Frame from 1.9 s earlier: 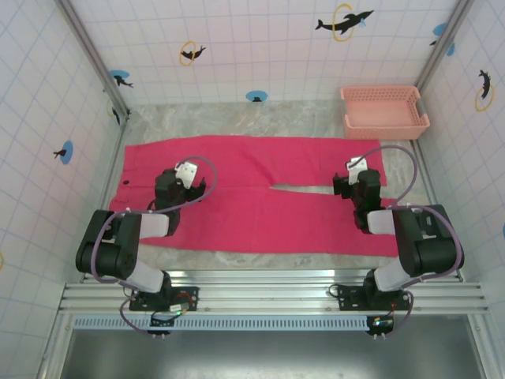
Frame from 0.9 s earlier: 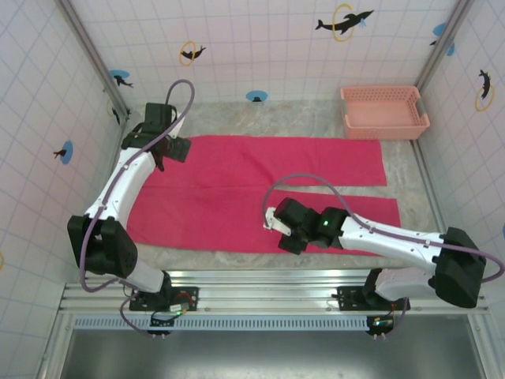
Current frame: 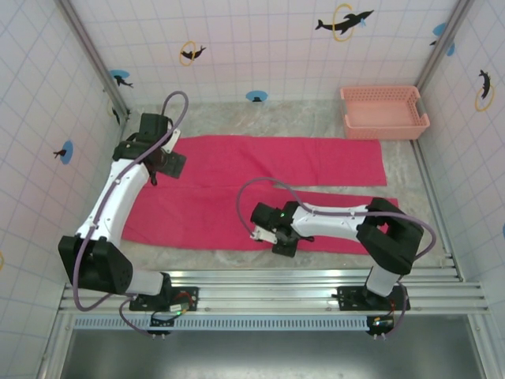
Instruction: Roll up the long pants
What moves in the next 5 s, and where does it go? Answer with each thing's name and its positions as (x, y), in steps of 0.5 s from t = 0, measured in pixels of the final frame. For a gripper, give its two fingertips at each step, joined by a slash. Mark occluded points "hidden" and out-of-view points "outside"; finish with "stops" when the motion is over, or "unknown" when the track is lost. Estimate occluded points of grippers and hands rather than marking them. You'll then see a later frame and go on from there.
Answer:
pink long pants: (252, 195) (252, 191) (251, 185) (252, 183) (253, 181) (257, 174) (264, 169) stops
robot's left gripper: (147, 154)/(176, 165) (153, 178)/(176, 187) (171, 193)/(190, 208) (191, 204)/(207, 219) (188, 210)/(201, 224) (182, 179)/(182, 179) (176, 149)/(177, 150) (171, 136)/(182, 143) (150, 129)/(173, 136) (141, 149)/(166, 156) (144, 157)/(168, 164)
robot's right gripper: (286, 245)/(286, 245) (280, 207)/(280, 207) (279, 173)/(280, 172) (277, 164)/(277, 164) (281, 160)/(281, 160) (291, 154)/(291, 154) (283, 139)/(284, 139) (282, 126)/(289, 125) (298, 136)/(313, 130) (292, 215)/(306, 206) (292, 226)/(305, 218)

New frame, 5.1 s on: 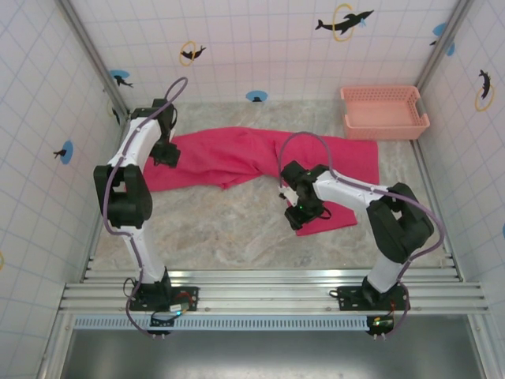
pink long pants: (264, 166) (264, 166) (252, 158) (257, 155) (258, 156) (257, 158) (256, 158) (254, 162) (252, 167) (249, 172) (249, 173)
robot's left gripper: (144, 159)/(169, 166) (146, 162)/(170, 169) (146, 162)/(170, 170) (145, 159)/(170, 167) (142, 163)/(167, 172) (139, 179)/(166, 183) (144, 179)/(169, 177) (128, 189)/(153, 182) (116, 181)/(142, 180) (100, 180)/(127, 182) (103, 174)/(131, 174)
robot's right gripper: (293, 228)/(306, 219) (302, 225)/(306, 223) (343, 151)/(344, 151) (372, 129)/(374, 129) (383, 124)/(399, 125) (344, 144)/(362, 144) (335, 158)/(351, 158) (334, 175)/(350, 175) (332, 194)/(348, 194) (348, 179)/(365, 180) (349, 196)/(364, 205)

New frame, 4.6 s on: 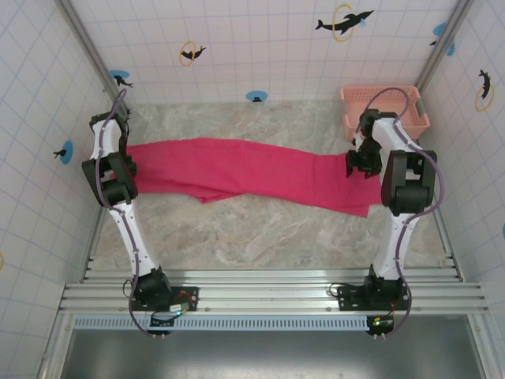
robot's left gripper: (100, 180)/(127, 182) (104, 172)/(132, 173) (122, 167)/(149, 169) (124, 170)/(150, 172) (126, 176)/(152, 179) (124, 177)/(150, 180) (123, 178)/(149, 181) (122, 179)/(148, 181) (123, 179)/(148, 181) (179, 163)/(206, 160) (230, 171)/(254, 168)
robot's right gripper: (348, 177)/(365, 178) (349, 198)/(363, 207) (360, 212)/(371, 217) (360, 213)/(367, 217) (369, 210)/(370, 211) (384, 203)/(384, 203) (386, 188)/(399, 193) (376, 187)/(390, 198) (376, 192)/(380, 195) (380, 176)/(382, 178) (389, 155)/(391, 156)

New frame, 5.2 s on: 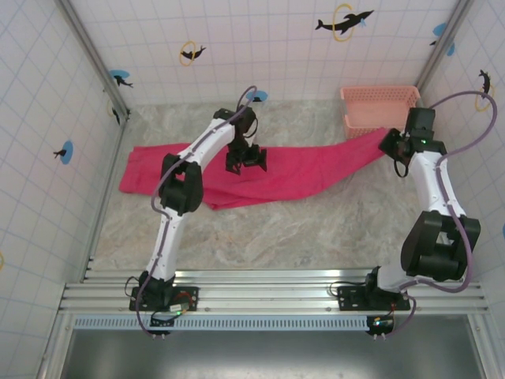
pink long pants: (253, 171) (256, 166) (284, 170) (271, 169) (258, 169) (250, 171) (244, 175) (239, 178) stops
robot's left gripper: (241, 174)/(265, 171) (253, 179)/(277, 174) (298, 183)/(320, 171) (199, 140)/(217, 120) (162, 187)/(182, 170) (165, 187)/(182, 168) (167, 184)/(183, 165) (169, 182)/(184, 163) (145, 170)/(166, 153) (173, 179)/(197, 168) (201, 185)/(225, 177)
robot's right gripper: (388, 145)/(390, 146) (393, 117)/(395, 118) (370, 103)/(372, 104) (326, 86)/(327, 87) (250, 99)/(251, 100) (213, 136)/(214, 136) (193, 157)/(194, 157) (179, 181)/(181, 181) (180, 181)/(189, 183) (242, 123)/(253, 126) (297, 178)/(309, 182)

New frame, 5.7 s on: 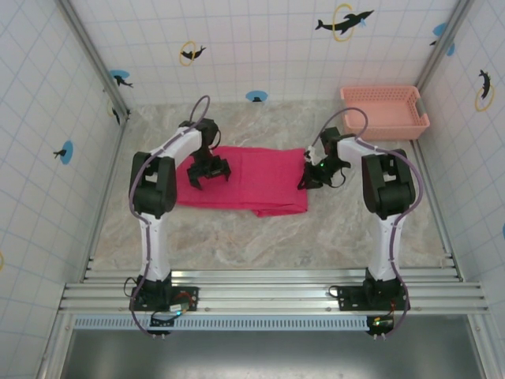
pink long pants: (238, 179) (255, 174) (266, 170) (265, 168) (262, 167) (260, 169) (256, 172) (253, 169) stops
robot's left gripper: (202, 189)/(226, 180) (223, 163)/(244, 151) (261, 140)/(275, 123) (245, 137)/(259, 120) (219, 147)/(235, 131) (216, 174)/(234, 160) (213, 178)/(232, 167) (205, 176)/(226, 169) (232, 180)/(244, 177) (243, 191)/(243, 191) (220, 194)/(220, 194)
robot's right gripper: (298, 188)/(300, 188) (297, 209)/(298, 210) (259, 230)/(267, 230) (275, 212)/(284, 204) (295, 226)/(297, 209) (288, 216)/(289, 208) (272, 216)/(273, 214) (263, 210)/(264, 210) (263, 203)/(264, 203) stops

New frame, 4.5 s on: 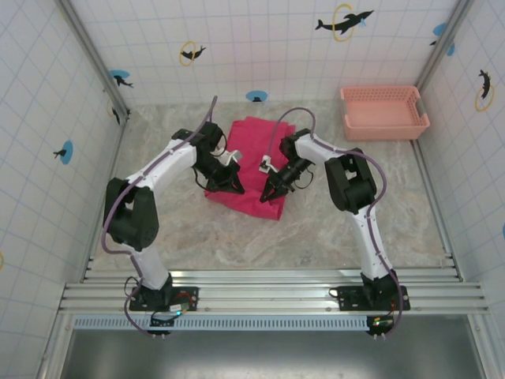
robot's left gripper: (243, 192)/(243, 192) (218, 194)/(218, 194) (218, 196)/(218, 196) (218, 196)/(218, 196) (219, 196)/(219, 196) (217, 195)/(222, 194) (211, 194)/(224, 190) (201, 185)/(215, 180) stops
robot's right gripper: (262, 201)/(263, 201) (262, 200)/(263, 201) (262, 197)/(267, 199) (266, 192)/(273, 189) (271, 229)/(275, 214) (241, 173)/(249, 162) (238, 187)/(244, 180) (233, 192)/(238, 187) (234, 173)/(241, 167) (230, 182)/(236, 178) (225, 195)/(225, 195)

